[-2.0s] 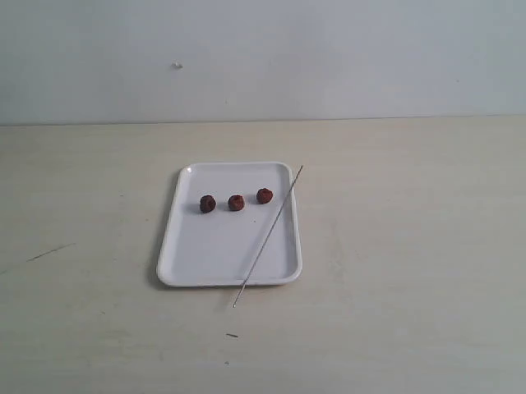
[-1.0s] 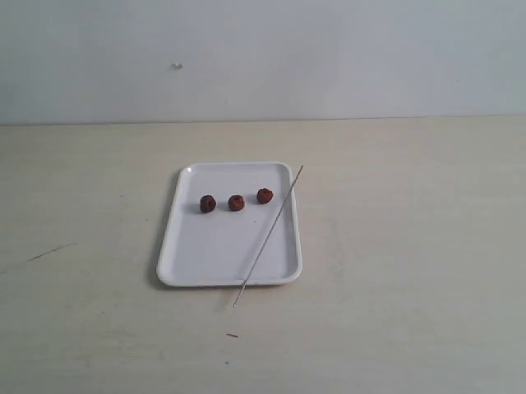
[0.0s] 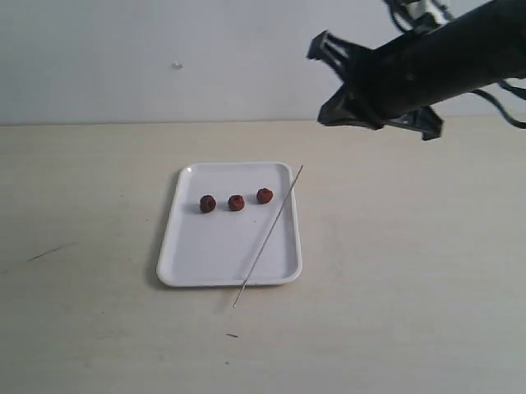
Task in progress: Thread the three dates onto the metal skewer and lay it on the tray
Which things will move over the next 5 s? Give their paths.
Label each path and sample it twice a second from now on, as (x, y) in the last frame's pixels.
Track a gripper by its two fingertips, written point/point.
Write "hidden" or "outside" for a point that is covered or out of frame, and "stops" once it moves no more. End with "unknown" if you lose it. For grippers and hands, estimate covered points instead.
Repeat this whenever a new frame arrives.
thin metal skewer: (269, 236) (269, 236) (269, 236) (269, 236) (269, 236) (269, 236) (271, 215) (274, 190) (277, 169) (275, 166) (272, 163)
robot's right gripper: (316, 118)/(317, 118) (282, 180)/(282, 181) (266, 212)/(266, 213) (252, 216)/(280, 227) (249, 231)/(277, 243) (251, 228)/(278, 241) (262, 239)/(266, 240) (265, 235)/(266, 235) (270, 159)/(271, 159) (252, 185)/(253, 185) (270, 200)/(272, 199)

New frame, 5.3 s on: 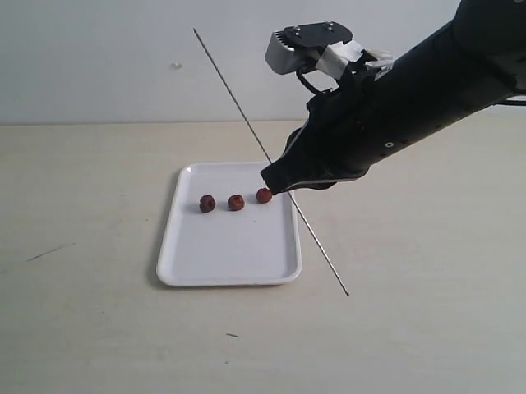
thin metal skewer: (271, 162) (272, 161) (279, 181) (321, 227) (345, 250) (349, 256) stops
robot's left gripper: outside outside (23, 64)/(23, 64) (138, 130)/(134, 152) (189, 157)/(169, 194) (209, 174)/(187, 206) (215, 187)/(192, 220) (221, 185)/(200, 218) (220, 189)/(203, 216) (217, 193)/(206, 212) (219, 193)/(205, 216)
robot's right gripper: (270, 185)/(272, 185) (271, 185)/(272, 184) (275, 189)/(276, 188) (319, 250)/(321, 249) (335, 252)/(336, 251) (343, 268)/(345, 267) (342, 265)/(343, 264) stops

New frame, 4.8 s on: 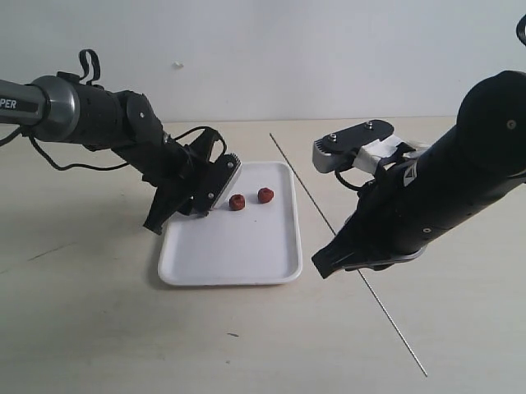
thin metal skewer: (348, 255) (348, 253) (348, 253) (346, 254) (336, 259) (279, 291) (363, 244) (335, 245) (296, 240) (291, 239) (280, 245)
robot's left gripper: (218, 193)/(205, 216) (219, 194)/(205, 217) (218, 195)/(208, 213) (217, 191)/(210, 206) (217, 153)/(211, 168) (209, 150)/(200, 165) (205, 157)/(196, 172) (202, 158)/(192, 172) (209, 160)/(198, 173) (212, 146)/(202, 160) (213, 142)/(203, 155)
robot's right gripper: (342, 265)/(344, 264) (342, 263)/(343, 262) (342, 263)/(343, 262) (341, 262)/(342, 261) (329, 268)/(330, 267) (281, 322)/(282, 321) (366, 243)/(367, 242) (318, 239)/(319, 239) (285, 243)/(287, 243) (281, 239)/(282, 239) (257, 250)/(258, 250)

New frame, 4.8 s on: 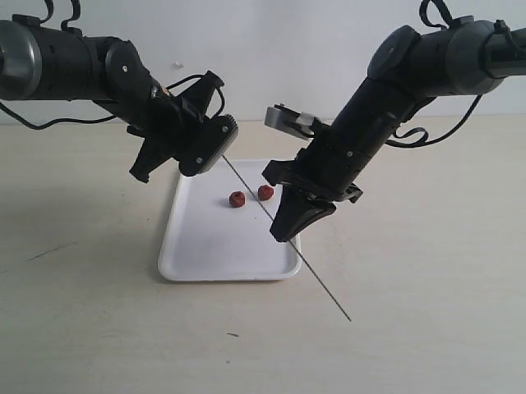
thin metal skewer: (286, 237) (276, 251) (284, 245) (284, 247) (283, 248) (281, 242) (279, 237) (272, 228) (271, 224) (268, 220) (266, 219)
robot's left gripper: (213, 144)/(202, 157) (213, 144)/(202, 158) (212, 149)/(201, 163) (214, 152)/(203, 165) (213, 153)/(202, 167) (227, 159)/(216, 172) (237, 163)/(225, 176) (237, 171)/(225, 184) (241, 176)/(229, 189) stops
robot's right gripper: (274, 239)/(275, 239) (265, 251)/(266, 251) (271, 247)/(272, 247) (271, 247)/(272, 247) (271, 250)/(272, 250) (270, 247)/(272, 247) (269, 242)/(270, 242) (263, 232)/(264, 232) (262, 228)/(263, 228) (257, 223)/(258, 223) (256, 223)/(257, 223)

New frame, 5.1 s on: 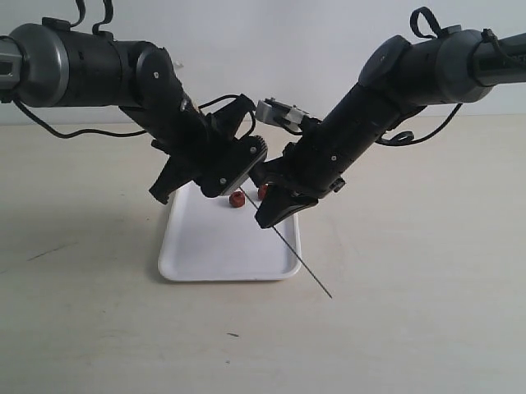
thin metal skewer: (266, 219) (266, 212) (265, 207) (260, 190) (262, 170) (294, 147) (313, 157) (316, 160) (323, 161) (341, 165) (339, 177)
dark brown-red date: hidden hidden hidden hidden (241, 131) (269, 107) (282, 117) (284, 120) (293, 122) (319, 123) (314, 140)
robot's left gripper: (246, 172)/(229, 190) (253, 156)/(227, 188) (257, 142)/(228, 185) (227, 82)/(215, 136) (182, 85)/(180, 136) (196, 149)/(196, 194) (202, 148)/(214, 184) (200, 183)/(207, 217) (219, 177)/(220, 213) (233, 188)/(233, 225) (241, 185)/(242, 221)
robot's right gripper: (256, 222)/(257, 222) (256, 217)/(258, 217) (257, 212)/(258, 212) (249, 194)/(250, 195) (250, 180)/(251, 180) (295, 150)/(296, 150) (308, 161)/(309, 161) (310, 164)/(311, 164) (321, 162)/(323, 162) (334, 164)/(335, 165) (331, 179)/(332, 179)

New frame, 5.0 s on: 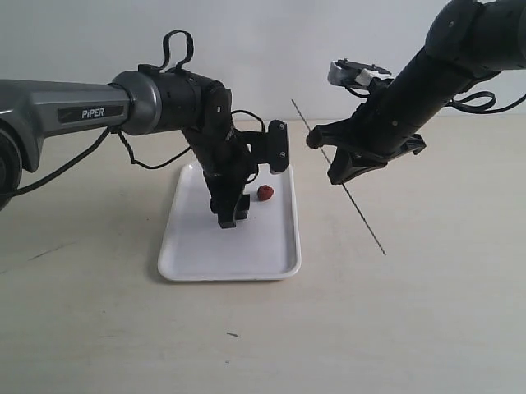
thin metal skewer: (339, 177) (336, 177) (335, 177) (335, 177) (335, 177) (330, 182) (313, 199) (312, 220) (304, 226) (302, 217) (300, 216)
dark brown-red date: (314, 140) (311, 140) (311, 140) (310, 140) (310, 140) (302, 144) (273, 163) (264, 188) (261, 197) (263, 186) (261, 185)
red date: hidden hidden hidden hidden hidden (228, 186) (205, 153) (189, 130) (190, 125) (198, 133) (208, 137)
robot's left gripper: (241, 185)/(242, 221) (239, 187)/(240, 223) (234, 193)/(234, 223) (237, 188)/(238, 218) (236, 198)/(236, 212) (231, 177)/(234, 189) (201, 157)/(206, 164) (182, 134)/(186, 137) (184, 127)/(189, 129) (197, 141)/(202, 143) (206, 144)/(211, 146)
robot's right gripper: (331, 179)/(332, 179) (328, 180)/(329, 180) (328, 180)/(329, 180) (328, 180)/(329, 180) (328, 180)/(329, 180) (322, 184)/(324, 184) (300, 203)/(301, 203) (308, 229)/(309, 228) (305, 246)/(306, 245) (300, 227)/(301, 226) (299, 229)/(299, 228)

